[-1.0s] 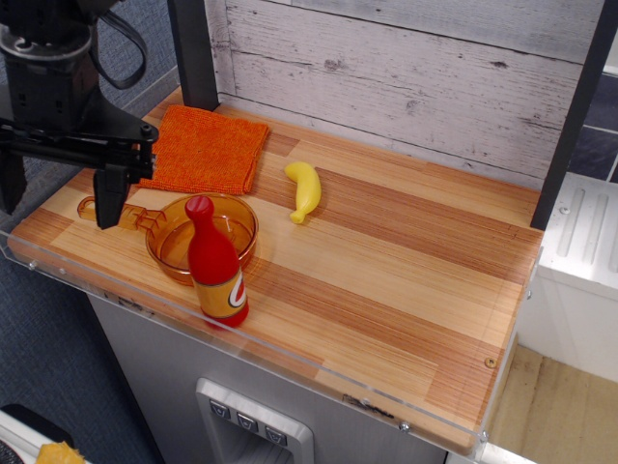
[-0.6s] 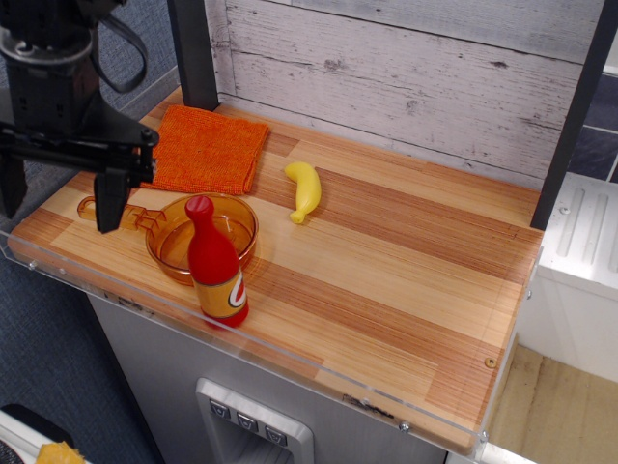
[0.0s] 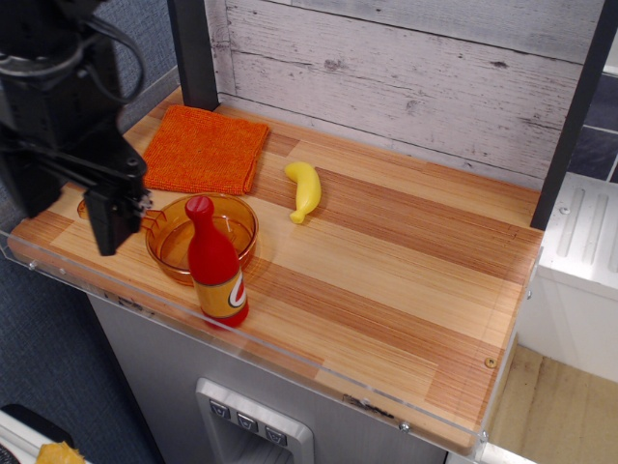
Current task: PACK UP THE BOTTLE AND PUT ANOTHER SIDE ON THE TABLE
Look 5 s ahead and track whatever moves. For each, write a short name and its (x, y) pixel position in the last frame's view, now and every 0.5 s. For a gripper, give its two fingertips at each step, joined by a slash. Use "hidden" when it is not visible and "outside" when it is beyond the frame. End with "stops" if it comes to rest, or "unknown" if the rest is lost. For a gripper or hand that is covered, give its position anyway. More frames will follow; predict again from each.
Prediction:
red bottle with yellow label: (216, 266) (216, 266) (216, 266) (215, 266) (211, 268) (271, 217) (372, 179) (421, 164) (432, 167) (441, 170) (443, 170)
black robot gripper: (34, 215)/(109, 253) (102, 212)/(156, 262) (166, 209)/(211, 256) (178, 219)/(205, 245) (181, 224)/(203, 243) (249, 169)/(275, 186) (352, 136)/(379, 152) (402, 124)/(428, 138) (417, 128)/(442, 142) (419, 129)/(454, 148) (407, 124)/(457, 154)

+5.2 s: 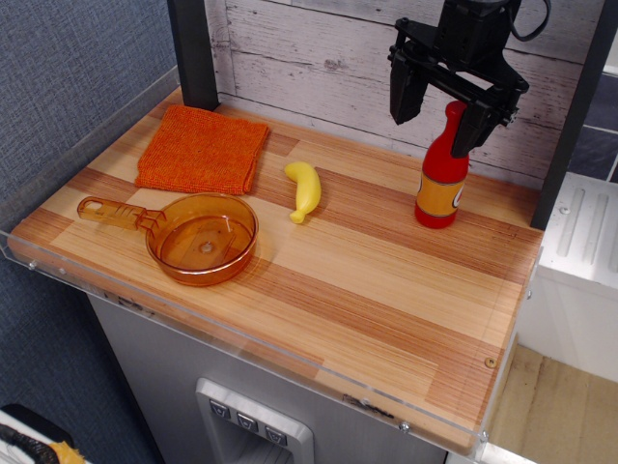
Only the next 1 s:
black robot gripper: (402, 123)/(459, 157) (395, 129)/(458, 162) (382, 166)/(454, 203)

